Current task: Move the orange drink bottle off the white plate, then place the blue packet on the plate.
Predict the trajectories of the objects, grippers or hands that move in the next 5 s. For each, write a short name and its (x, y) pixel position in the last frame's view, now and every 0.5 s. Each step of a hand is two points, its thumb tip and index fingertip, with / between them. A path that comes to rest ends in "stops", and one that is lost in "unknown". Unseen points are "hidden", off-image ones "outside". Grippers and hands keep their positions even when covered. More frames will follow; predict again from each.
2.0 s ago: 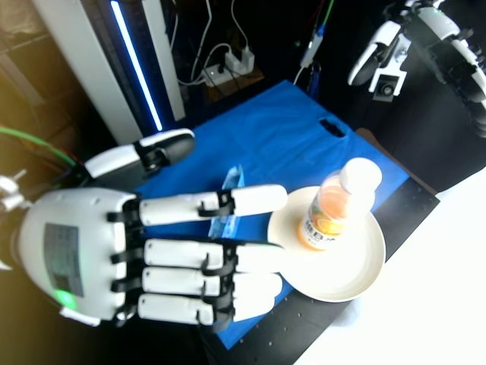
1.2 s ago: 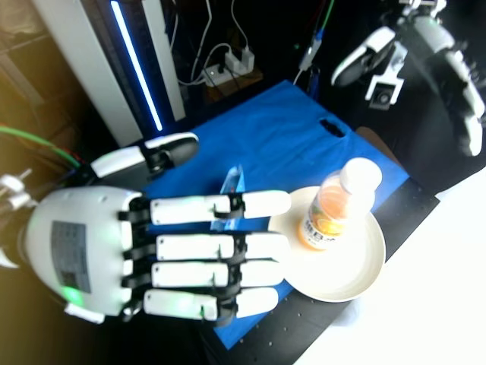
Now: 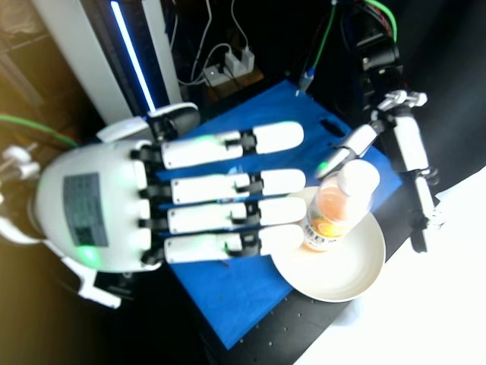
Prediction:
orange drink bottle: (337, 207) (336, 207) (331, 207) (323, 204) (323, 198) (342, 155) (333, 106) (316, 81) (300, 97) (288, 106) (281, 113)
left robot hand: (197, 113)/(302, 132) (200, 104)/(308, 111) (202, 103)/(310, 107) (204, 101)/(314, 106) (205, 100)/(315, 107) (206, 98)/(316, 105) (206, 96)/(317, 103) (205, 94)/(316, 101) (206, 95)/(316, 100) (208, 93)/(317, 97) (210, 93)/(319, 97)
right robot hand: (317, 176)/(422, 245) (307, 176)/(408, 249) (295, 174)/(379, 259) (295, 177)/(335, 251) (297, 177)/(315, 233) (301, 145)/(334, 198) (292, 101)/(323, 147) (283, 77)/(308, 121) (274, 86)/(295, 128) (266, 91)/(284, 133) (259, 97)/(275, 139)

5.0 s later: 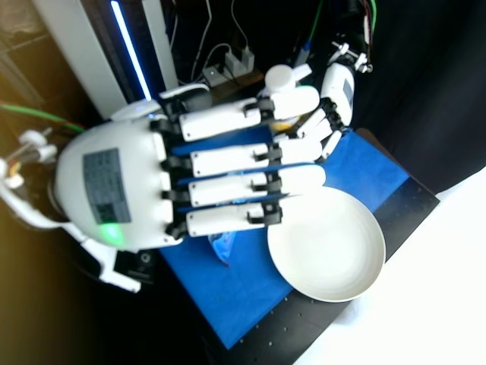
orange drink bottle: (281, 113) (286, 113) (291, 112) stops
left robot hand: (210, 93)/(319, 97) (210, 93)/(319, 95) (210, 93)/(318, 94) (200, 92)/(311, 89) (193, 116)/(301, 135) (193, 153)/(279, 191) (200, 172)/(273, 202) (207, 192)/(267, 214) (216, 209)/(260, 223) (217, 213)/(246, 223) (215, 204)/(246, 213)
right robot hand: (259, 97)/(275, 139) (262, 93)/(292, 143) (264, 89)/(309, 147) (270, 76)/(327, 138) (286, 66)/(351, 128) (295, 62)/(364, 122) (293, 60)/(367, 116) (292, 58)/(370, 110) (291, 56)/(374, 106) (290, 56)/(373, 106) (292, 57)/(372, 109)

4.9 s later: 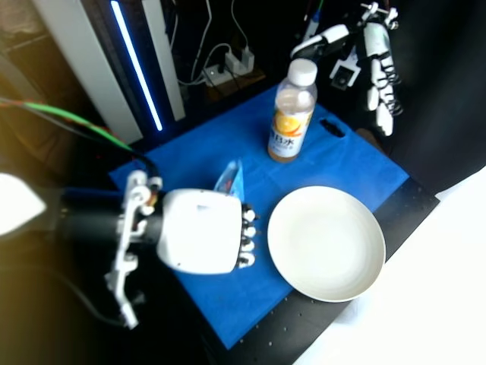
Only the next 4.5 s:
blue packet: (224, 210) (256, 196) (305, 191) (332, 210) (330, 225) (320, 235) stops
left robot hand: (213, 205)/(243, 214) (242, 190)/(277, 200) (292, 185)/(328, 196) (319, 204)/(352, 216) (318, 219)/(348, 232) (308, 228)/(337, 241) (304, 222)/(351, 241) (297, 197)/(399, 228) (286, 148)/(412, 167) (281, 123)/(418, 137)
right robot hand: (292, 57)/(371, 109) (294, 54)/(374, 105) (293, 51)/(373, 103) (290, 51)/(370, 102) (288, 52)/(367, 101) (286, 52)/(364, 100) (286, 53)/(364, 101) (287, 53)/(366, 101) (301, 39)/(399, 88) (308, 33)/(416, 82)

